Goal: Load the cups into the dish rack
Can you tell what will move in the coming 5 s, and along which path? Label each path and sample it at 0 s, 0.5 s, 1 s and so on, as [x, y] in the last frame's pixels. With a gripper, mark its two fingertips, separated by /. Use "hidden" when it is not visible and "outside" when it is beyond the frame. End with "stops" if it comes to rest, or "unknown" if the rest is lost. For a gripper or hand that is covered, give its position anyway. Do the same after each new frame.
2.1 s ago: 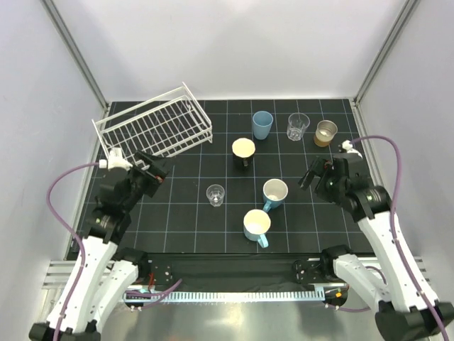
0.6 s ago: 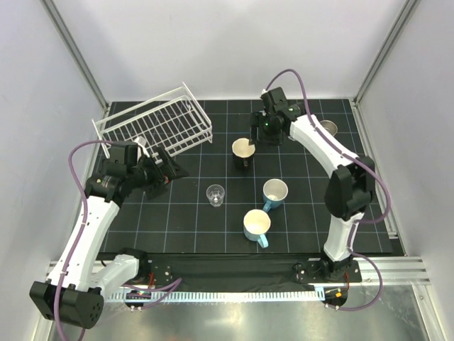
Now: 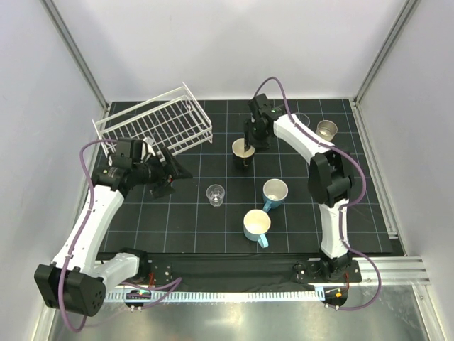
black mug: [243, 153] [242, 151] [241, 145] [252, 134] [251, 131] [253, 125] [253, 125] [251, 127] [250, 129] [222, 118] [186, 111]
robot's left gripper: [176, 190]/[191, 176] [179, 184]/[194, 169] [202, 166]/[213, 153] [238, 155]/[243, 145] [246, 159]/[249, 152] [249, 158]/[252, 150] [260, 152]/[262, 146] [263, 143]/[263, 143] [260, 148]/[261, 147] [229, 139]/[231, 138] [183, 132]/[185, 131]
robot's right gripper: [247, 151]/[256, 151] [254, 151]/[254, 151] [250, 142]/[250, 142] [265, 136]/[265, 136] [262, 133]/[262, 133] [262, 127]/[262, 127] [261, 127]/[261, 127] [262, 126]/[262, 126] [262, 132]/[265, 136] [275, 158]/[285, 161] [296, 174]/[309, 174]

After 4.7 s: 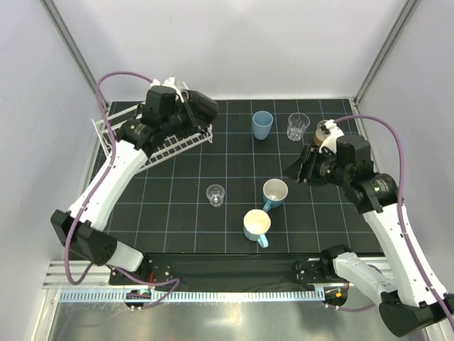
black mug: [201, 109] [173, 113] [175, 110] [177, 106] stops
robot's left gripper: [203, 126]/[205, 125] [175, 130]/[177, 129] [176, 121]/[178, 120] [177, 120]/[179, 119] [178, 117]/[180, 116] [178, 119]/[180, 118] [173, 114]/[183, 111] [173, 113]/[186, 108] [162, 119]/[181, 109] [160, 153]/[179, 137] [172, 165]/[185, 148]
robot's right gripper: [285, 172]/[297, 173] [302, 176]/[316, 175] [311, 170]/[326, 170] [314, 168]/[330, 169] [316, 166]/[331, 168] [316, 165]/[331, 167] [317, 165]/[332, 167] [313, 165]/[328, 166] [301, 170]/[318, 172] [291, 177]/[314, 182] [287, 186]/[303, 190]

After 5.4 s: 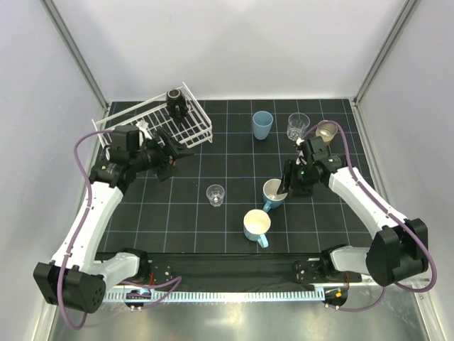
blue mug with red flower: [275, 194] [274, 193] [277, 175] [281, 152] [280, 146] [279, 143] [282, 138] [284, 133] [285, 131] [285, 128] [283, 126]
robot's left gripper: [181, 168]/[193, 152] [201, 169]/[213, 155] [211, 156]/[222, 143] [236, 156]/[245, 140] [259, 156]/[264, 141] [274, 159]/[276, 146] [282, 156]/[283, 149] [283, 154]/[283, 149] [284, 151]/[285, 147] [283, 148]/[283, 144] [281, 144]/[282, 141]
robot's right gripper: [279, 193]/[292, 196] [281, 197]/[285, 198] [289, 188]/[290, 188] [292, 155]/[293, 155] [292, 143]/[292, 144] [287, 145]/[287, 145] [291, 140]/[291, 140] [292, 137]/[293, 137] [294, 135]/[294, 135] [292, 134]/[293, 135] [290, 133]/[290, 134]

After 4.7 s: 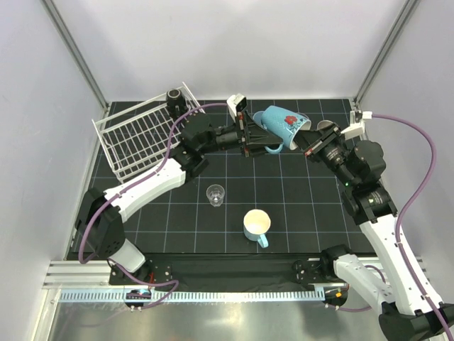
blue mug with red flower: [284, 126] [283, 126] [273, 129] [233, 118] [193, 118] [184, 119] [188, 115] [190, 119] stops
robot's left gripper: [282, 144]/[282, 140] [281, 144]/[281, 142] [272, 146]/[273, 144] [233, 134]/[235, 132] [188, 133]/[191, 132] [183, 129]/[185, 128] [187, 128]/[189, 127] [189, 130]/[191, 130] [188, 130]/[193, 129] [183, 132]/[196, 130] [177, 126]/[191, 121]
robot's right gripper: [290, 132]/[291, 133] [289, 133]/[290, 133] [283, 142]/[290, 146] [286, 155]/[296, 159] [289, 171]/[301, 174] [297, 163]/[311, 165] [301, 158]/[316, 160] [301, 156]/[316, 158] [303, 155]/[317, 158] [301, 158]/[315, 161] [287, 180]/[302, 182]

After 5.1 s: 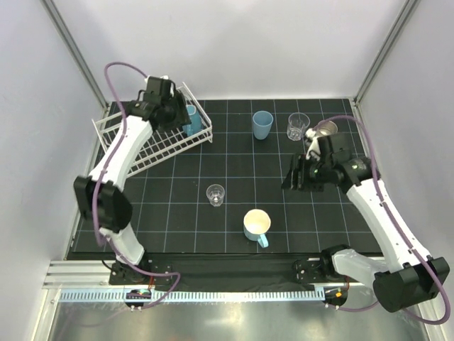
light blue mug with lettering: [257, 227] [257, 227] [257, 226] [260, 215] [275, 187] [291, 171] [301, 153] [297, 144] [292, 137] stops
robot's left gripper: [176, 128]/[190, 122] [182, 154]/[195, 145] [191, 156]/[200, 144] [198, 154]/[207, 142] [227, 145]/[235, 131] [256, 146]/[263, 134] [270, 154]/[270, 150] [286, 163]/[283, 162] [288, 158]/[286, 157] stops
robot's right gripper: [283, 187]/[298, 189] [262, 212]/[276, 211] [261, 224]/[271, 222] [268, 221]/[268, 221] [289, 187]/[290, 187] [305, 173]/[305, 173] [311, 155]/[311, 155] [305, 145]/[305, 145] [299, 139]/[299, 139] [297, 135]/[298, 135] [294, 142]/[299, 144]

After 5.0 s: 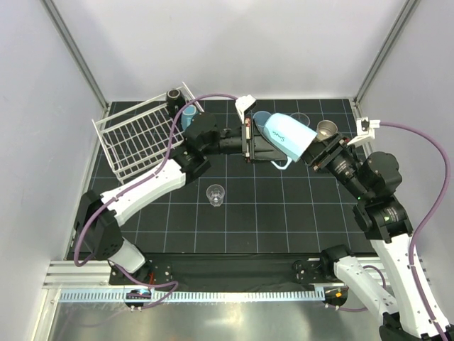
light blue mug with lettering: [289, 137] [246, 121] [193, 109] [161, 113] [155, 111] stops
robot's left gripper: [285, 156]/[286, 156] [253, 137]/[254, 136] [185, 122]/[188, 121] [160, 124]/[162, 123] [155, 122]/[158, 121] [157, 124]/[160, 123] [149, 126]/[164, 120] [146, 123]/[164, 114] [151, 160]/[170, 149] [164, 189]/[180, 175] [175, 188]/[191, 175]
robot's right gripper: [293, 142]/[299, 144] [294, 155]/[305, 157] [296, 163]/[309, 165] [313, 156]/[329, 158] [318, 153]/[337, 157] [319, 153]/[337, 157] [316, 155]/[334, 158] [300, 161]/[318, 164] [268, 184]/[286, 186] [236, 183]/[255, 183] [234, 178]/[250, 177]

